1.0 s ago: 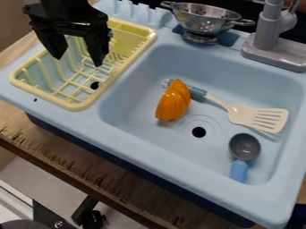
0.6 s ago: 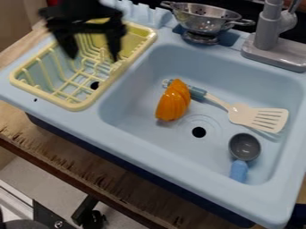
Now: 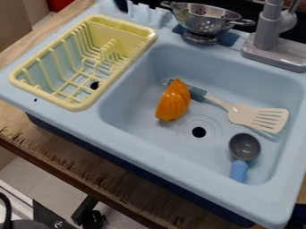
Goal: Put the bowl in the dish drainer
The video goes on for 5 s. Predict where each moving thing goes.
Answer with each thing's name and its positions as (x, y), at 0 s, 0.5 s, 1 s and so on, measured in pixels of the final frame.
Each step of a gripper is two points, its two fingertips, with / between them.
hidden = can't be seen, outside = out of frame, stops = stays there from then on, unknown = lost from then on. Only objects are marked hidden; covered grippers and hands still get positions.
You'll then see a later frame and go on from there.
metal colander bowl: (205, 22) (205, 22) (205, 22) (206, 22) (206, 22) (204, 19) (173, 3) (132, 17) (92, 40) (81, 58) (87, 61)
black robot gripper: (125, 12)/(168, 4) (149, 2)/(191, 1) (165, 26)/(206, 12) (172, 29)/(196, 18) (178, 33)/(185, 24) (173, 28)/(180, 19) (140, 12)/(146, 4) (96, 26)/(105, 17) (57, 54)/(66, 46) (50, 78)/(58, 68) (62, 87)/(70, 76)

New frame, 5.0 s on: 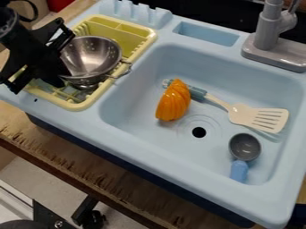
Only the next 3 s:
black robot gripper: (62, 87)/(70, 76) (62, 87)/(74, 74) (53, 84)/(79, 65) (32, 71)/(69, 47) (60, 59)/(102, 37) (87, 52)/(130, 41) (128, 57)/(173, 54)

